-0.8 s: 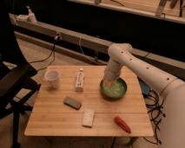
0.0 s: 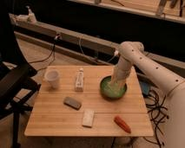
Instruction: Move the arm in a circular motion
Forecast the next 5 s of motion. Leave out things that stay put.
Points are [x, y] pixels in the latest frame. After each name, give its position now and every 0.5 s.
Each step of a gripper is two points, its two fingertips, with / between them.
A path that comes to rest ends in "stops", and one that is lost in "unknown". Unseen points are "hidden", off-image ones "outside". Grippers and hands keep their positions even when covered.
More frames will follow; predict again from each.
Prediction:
robot's right gripper: [120, 92]/[113, 84] [119, 88]/[116, 85] [118, 82]/[118, 81] [108, 77]/[107, 76] [93, 77]/[92, 76] [89, 86]/[88, 85] [104, 94]/[103, 93] [116, 91]/[114, 88] [119, 91]/[112, 84] [120, 93]/[113, 85] [120, 93]/[113, 86]

